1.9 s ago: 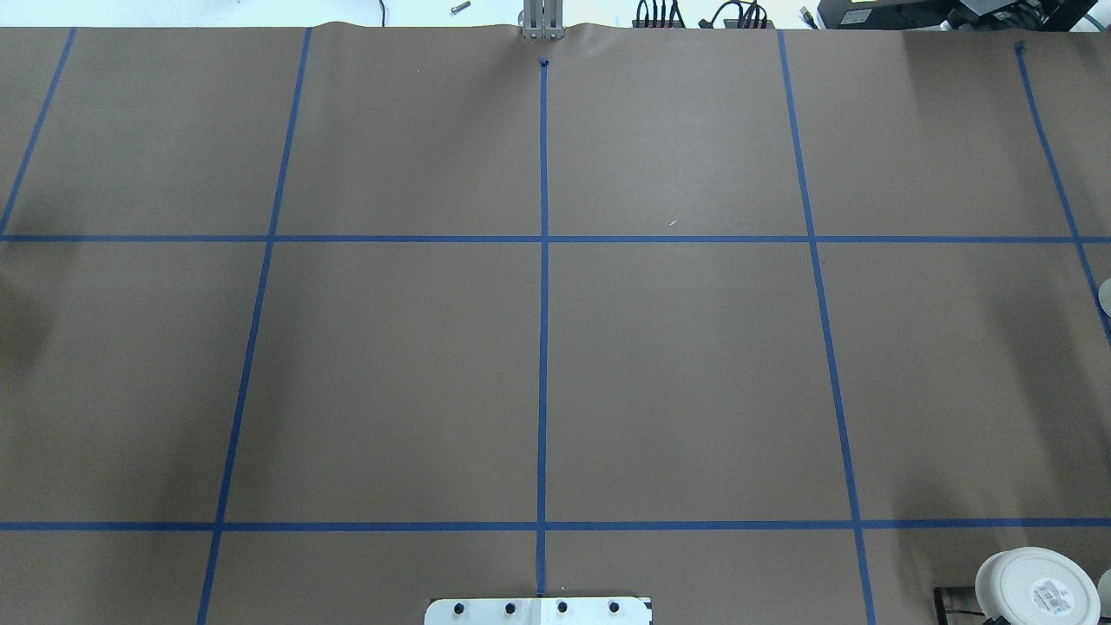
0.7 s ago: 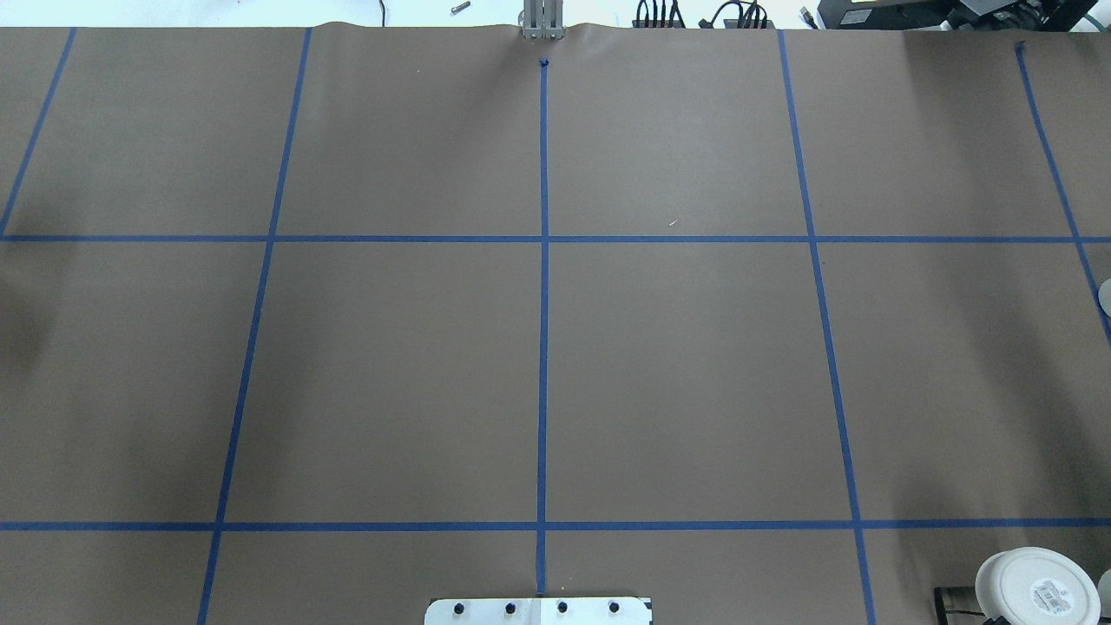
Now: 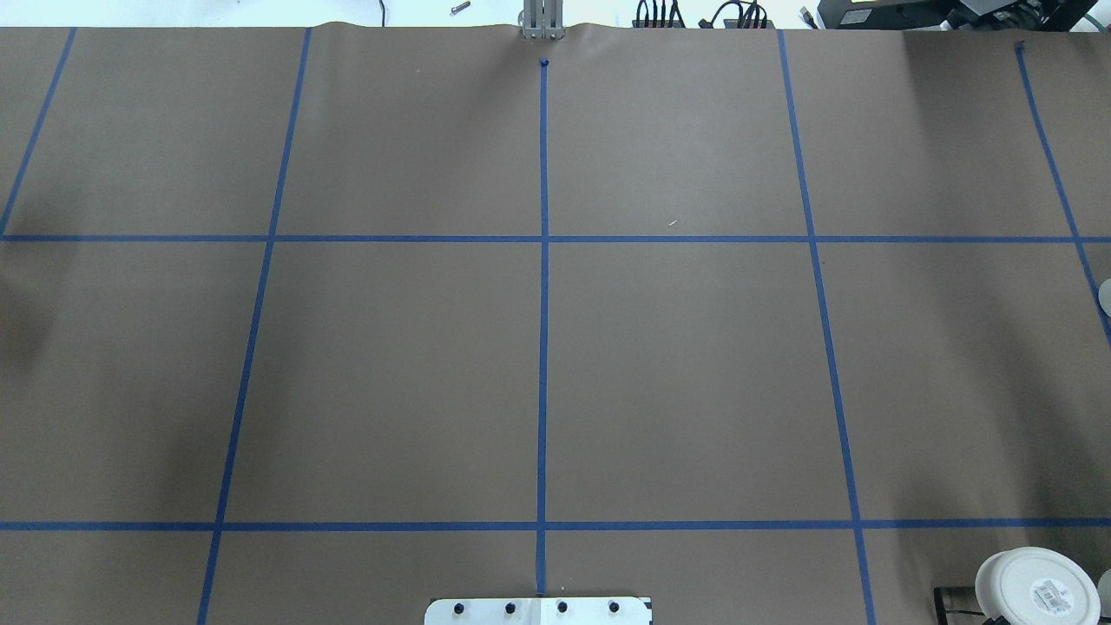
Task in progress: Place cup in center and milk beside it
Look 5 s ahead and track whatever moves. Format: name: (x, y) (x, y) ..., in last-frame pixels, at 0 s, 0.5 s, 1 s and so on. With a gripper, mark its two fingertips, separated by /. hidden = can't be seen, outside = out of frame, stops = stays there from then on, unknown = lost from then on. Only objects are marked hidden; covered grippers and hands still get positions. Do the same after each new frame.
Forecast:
white mug: (1108, 297) (1108, 297) (1108, 297) (1108, 297) (1108, 297) (1109, 273) (1067, 245) (920, 244) (772, 243) (680, 243) hidden
robot's right gripper: outside outside outside outside outside outside outside (986, 174)/(989, 174) (766, 190)/(768, 189) (618, 256)/(621, 256) (546, 307)/(549, 308)

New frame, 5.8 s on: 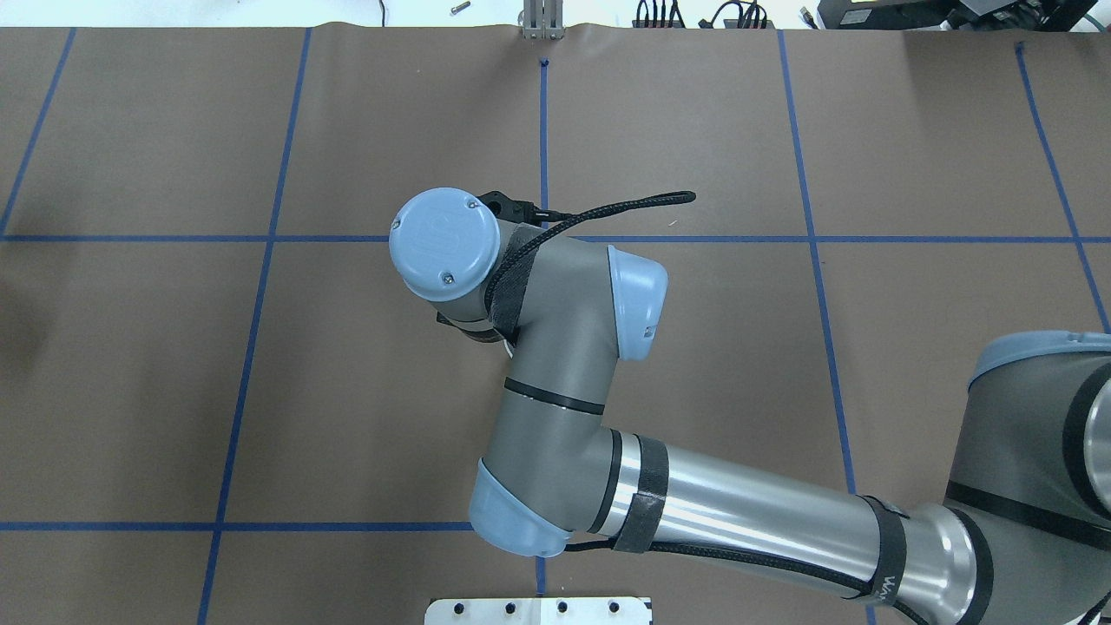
robot's right gripper: (509, 333)/(512, 334) (511, 338)/(515, 338) (476, 298)/(527, 304) (574, 168)/(651, 171) (875, 99)/(946, 80) outside outside outside outside stops

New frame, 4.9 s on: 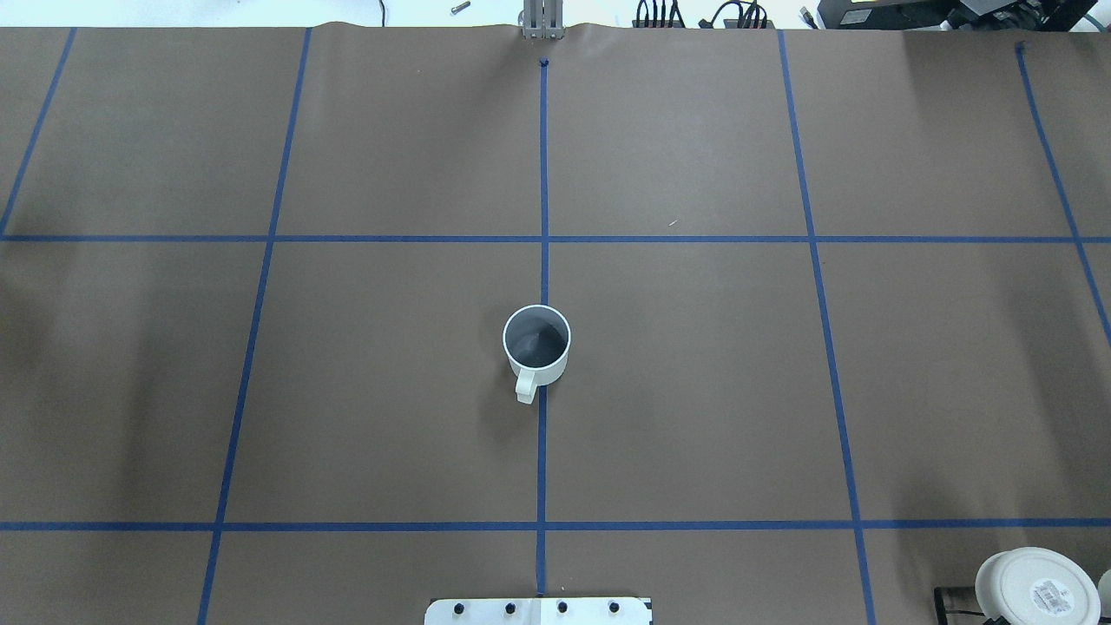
blue and white milk carton: hidden hidden hidden hidden hidden hidden (30, 203) (152, 211) (330, 268) (417, 311) (450, 324)
robot's left gripper: outside outside outside outside outside outside outside (105, 177)/(142, 178) (296, 238)/(336, 235) (396, 292)/(436, 288) (423, 303)/(464, 300)

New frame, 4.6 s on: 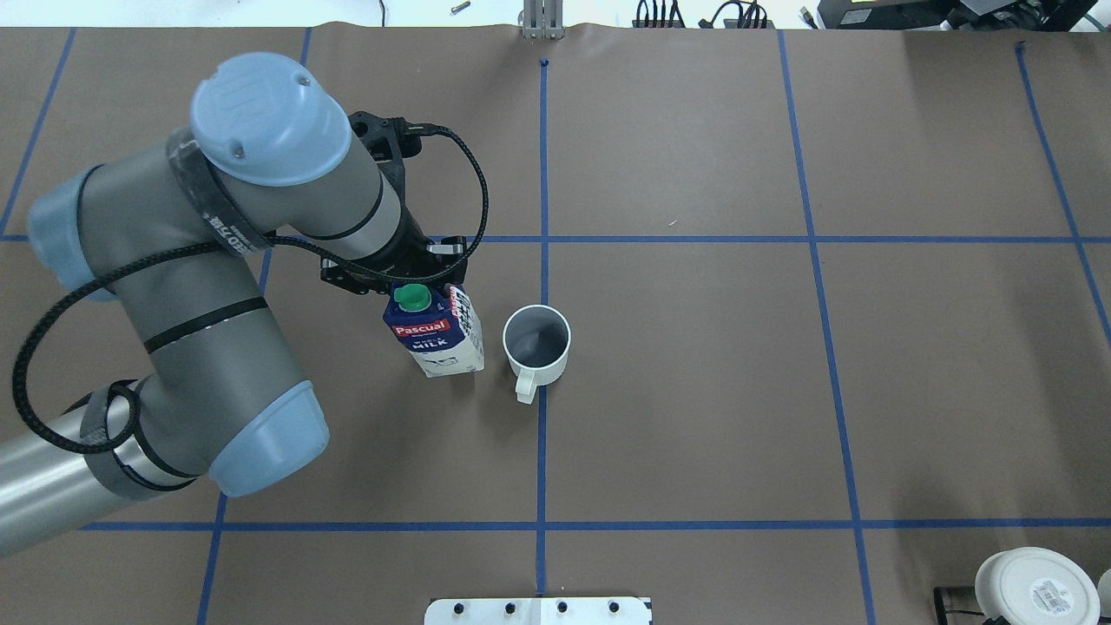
blue and white milk carton: (434, 319) (452, 325) stops
robot's left gripper: (406, 296)/(446, 292) (423, 303)/(465, 300) (400, 296)/(478, 290) (378, 256)/(459, 250) (228, 170)/(307, 183) outside/(47, 149) outside outside outside stops

